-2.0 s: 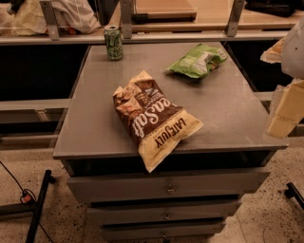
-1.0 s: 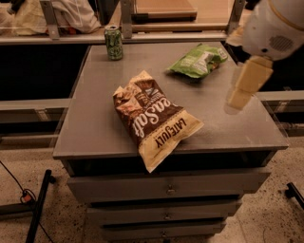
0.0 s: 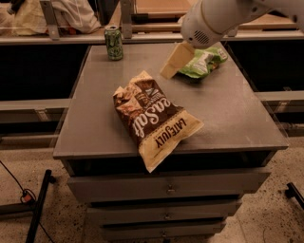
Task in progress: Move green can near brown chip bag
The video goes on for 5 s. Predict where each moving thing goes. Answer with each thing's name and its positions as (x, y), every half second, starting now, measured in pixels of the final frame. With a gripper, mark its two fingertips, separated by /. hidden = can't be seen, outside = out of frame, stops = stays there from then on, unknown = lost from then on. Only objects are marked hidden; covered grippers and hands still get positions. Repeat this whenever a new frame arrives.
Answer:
robot gripper: (163, 77)/(180, 22) (149, 72)/(168, 23) (134, 68)/(156, 25) (124, 63)/(147, 26) (121, 56)/(142, 26) (117, 50)/(137, 26) (116, 48)/(134, 27) (112, 51)/(129, 28) (109, 54)/(124, 29) (107, 54)/(122, 30) (105, 54)/(120, 30)

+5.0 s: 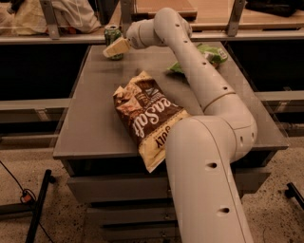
robot gripper: (105, 54)/(120, 30) (105, 54)/(119, 31) (105, 54)/(119, 31) (103, 53)/(118, 31) (102, 53)/(116, 31) (101, 54)/(115, 32) (100, 54)/(114, 32) (100, 54)/(114, 33) (100, 53)/(113, 33) (100, 51)/(111, 35) (102, 49)/(111, 36)

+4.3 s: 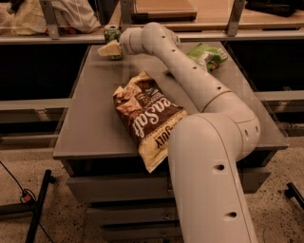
green soda can: (114, 43) (113, 43) (112, 43) (113, 42) (117, 41) (121, 44) (129, 50) (139, 40) (158, 30) (180, 25) (200, 29)
robot gripper: (100, 52)/(112, 34) (102, 50)/(111, 36) (104, 48)/(110, 37) (106, 46)/(111, 38) (109, 45)/(114, 37) (113, 47)/(119, 39) (121, 54)/(126, 45) (132, 44)/(137, 35) (150, 34)/(155, 26) (171, 29)/(177, 21) (190, 33)/(197, 25)

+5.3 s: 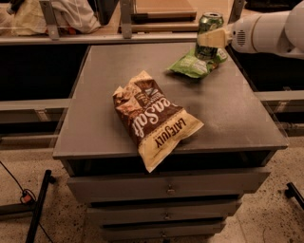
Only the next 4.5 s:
green soda can: (209, 37) (216, 50) (221, 59) (224, 64) (231, 70) (234, 80) (232, 89) (229, 97) (227, 100) (225, 104)
robot gripper: (199, 40)/(205, 31) (207, 54)/(213, 45) (211, 63)/(218, 53) (214, 69)/(221, 58) (222, 75)/(228, 64) (225, 85)/(232, 74) (224, 95)/(231, 83) (221, 103)/(228, 91) (220, 107)/(228, 94) (219, 118)/(235, 90)

